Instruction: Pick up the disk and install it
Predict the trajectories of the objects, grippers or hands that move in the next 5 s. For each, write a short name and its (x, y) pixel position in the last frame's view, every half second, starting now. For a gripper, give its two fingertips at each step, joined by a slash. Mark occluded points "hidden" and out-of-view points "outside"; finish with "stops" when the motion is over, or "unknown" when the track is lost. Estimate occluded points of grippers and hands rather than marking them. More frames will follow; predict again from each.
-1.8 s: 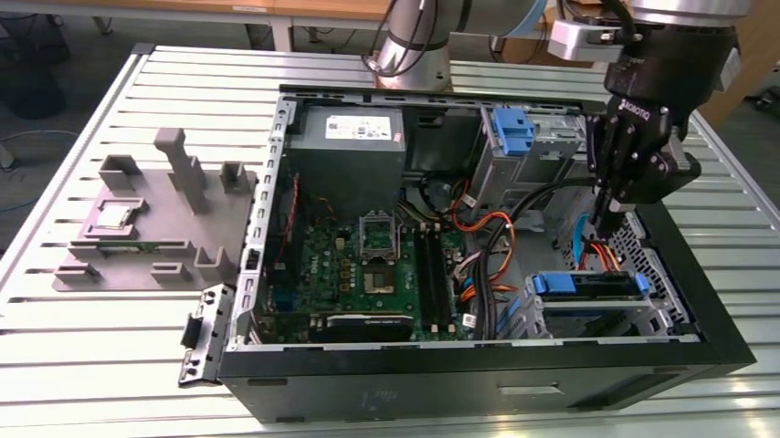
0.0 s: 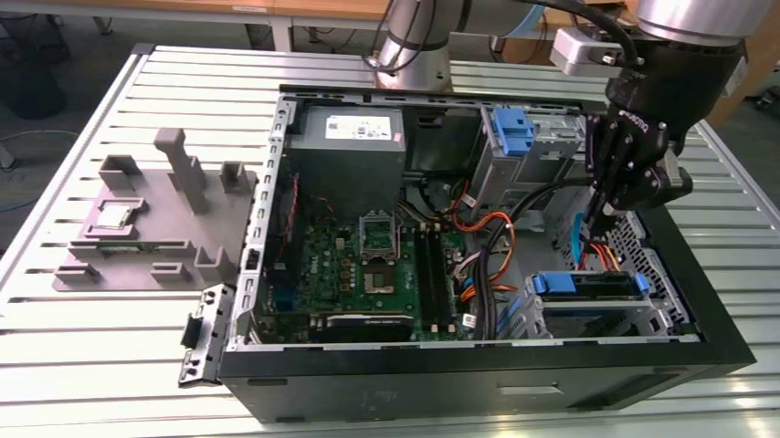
gripper: (598, 221)/(601, 225) (599, 224)/(602, 228) (599, 225)/(601, 229) (597, 226)/(600, 231) (599, 234)/(602, 239) (595, 238)/(597, 243) (595, 245)/(598, 250) (596, 252)/(599, 257) (598, 257)/(600, 262) (600, 262)/(602, 267) (600, 263)/(602, 269)

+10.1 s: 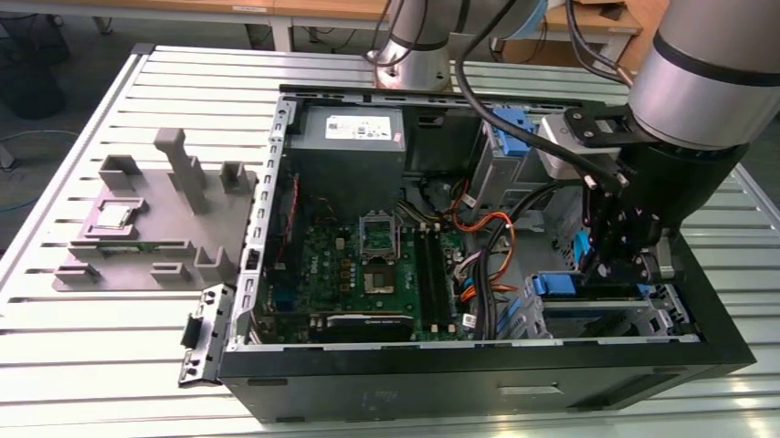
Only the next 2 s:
gripper: (597, 273)/(599, 278) (596, 269)/(602, 281) (601, 263)/(607, 275) (606, 257)/(612, 269) (609, 261)/(611, 265)

